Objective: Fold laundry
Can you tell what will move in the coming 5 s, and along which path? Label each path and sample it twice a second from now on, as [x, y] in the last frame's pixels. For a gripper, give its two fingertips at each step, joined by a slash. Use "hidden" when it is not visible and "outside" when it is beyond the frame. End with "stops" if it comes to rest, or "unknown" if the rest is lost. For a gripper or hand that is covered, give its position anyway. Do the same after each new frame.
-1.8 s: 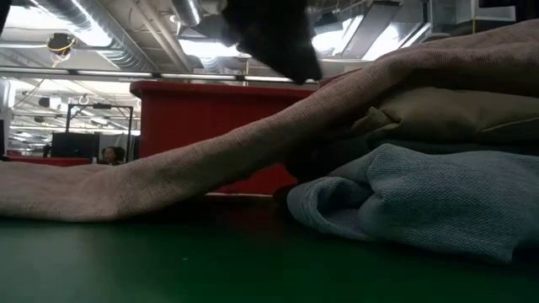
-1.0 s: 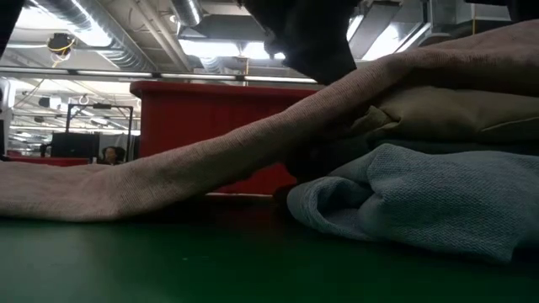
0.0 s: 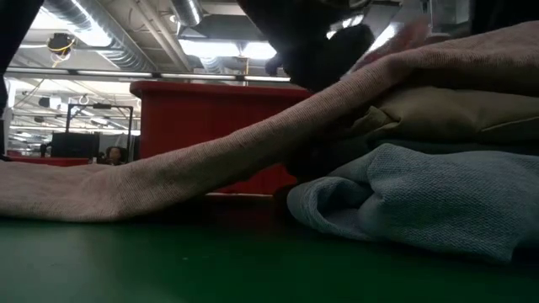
pink woven shirt: [284, 129] [285, 126] [287, 123] [292, 120] [297, 116] [295, 120] [295, 120] [295, 120] [295, 120] [291, 125] [288, 129]
robot's left gripper: [344, 101]/[344, 101] [349, 103]/[349, 103] [404, 51]/[404, 51] [438, 10]/[439, 9] outside [492, 28]/[500, 20] outside outside outside outside outside
robot's right gripper: [502, 32]/[480, 40] [465, 34]/[452, 37] [479, 34]/[462, 39] [497, 32]/[479, 41] [532, 26]/[506, 40] outside/[515, 35] [514, 28]/[486, 42] [508, 60]/[479, 66] [499, 62]/[480, 65] [537, 72]/[537, 72] outside

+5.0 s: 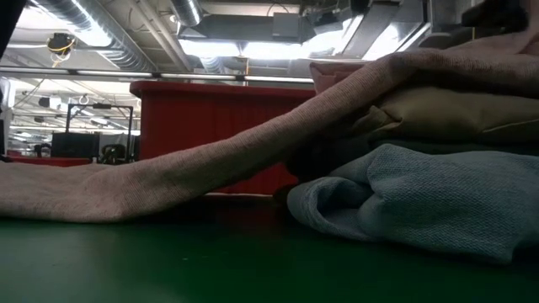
robot's left gripper: outside [433, 10]/outside [385, 122]/[397, 114] [371, 66]/[382, 46] [170, 17]/outside outside outside outside outside outside [36, 5]/outside
robot's right gripper: outside outside outside [534, 37]/[503, 44] [516, 20]/[486, 32] [516, 10]/[484, 25] stops

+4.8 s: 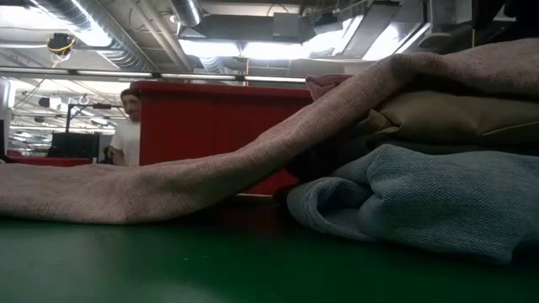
pink woven shirt: [285, 135] [285, 135] [285, 135] [285, 135] [285, 135] [287, 131] [290, 124] [293, 118] [318, 106] [345, 97] [361, 93]
robot's left gripper: outside outside outside outside outside outside [11, 102]/[11, 102] [211, 56]/[211, 56] outside outside outside
robot's right gripper: [516, 11]/[484, 26] [516, 11]/[484, 26] [516, 11]/[484, 26] [516, 11]/[484, 26] [516, 11]/[484, 26] [516, 11]/[484, 26] [516, 11]/[484, 26] [516, 11]/[484, 26] [516, 11]/[484, 26] [509, 2]/[478, 19] outside/[464, 2]

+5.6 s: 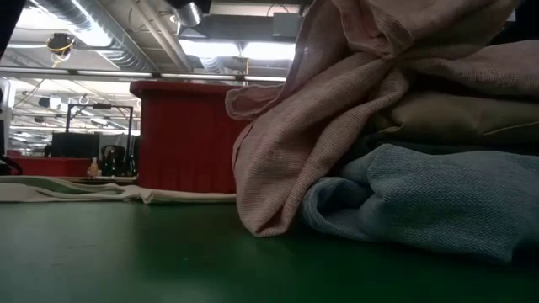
pink woven shirt: [368, 90] [368, 90] [368, 90] [369, 90] [372, 91] [375, 91] [378, 91] [378, 90] [377, 91] [376, 95] [375, 99]
robot's left gripper: outside outside [207, 100]/[219, 88] [235, 119]/[250, 104] [258, 111]/[267, 101] [336, 15]/[336, 14] [364, 8]/[364, 8] [411, 20]/[411, 19] [456, 23]/[461, 13] [463, 22]/outside [462, 22]/[470, 0]

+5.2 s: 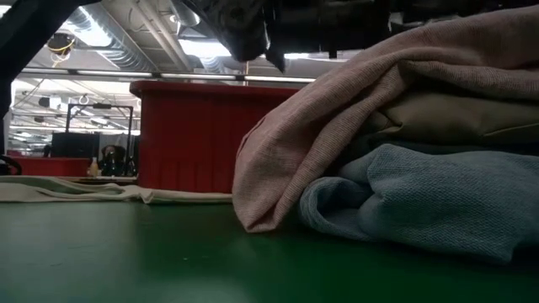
robot's left gripper: [464, 16]/outside [429, 14]/outside [311, 76]/[318, 57] [207, 99]/[207, 82] [140, 36]/[134, 17] [151, 67]/[151, 42] [174, 127]/[182, 103] [212, 190]/[228, 162] [243, 187]/[254, 157] [251, 187]/[264, 159] [266, 148]/[266, 146]

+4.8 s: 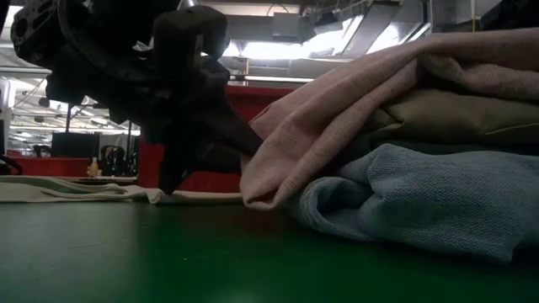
pink woven shirt: [374, 100] [364, 83] [313, 61] [303, 61] [306, 62] [332, 56] [368, 51] [411, 50] [439, 52] [454, 55] [463, 57]
robot's left gripper: [260, 171]/[267, 155] [235, 110]/[235, 109] [168, 62]/[168, 62] [152, 57]/[153, 56] [157, 54]/[157, 54] [193, 0]/outside outside outside outside outside outside
robot's right gripper: outside outside outside outside/[526, 3] [416, 6]/[399, 19] [433, 102]/[411, 106] [433, 68]/[412, 77] outside/[445, 3] outside stops

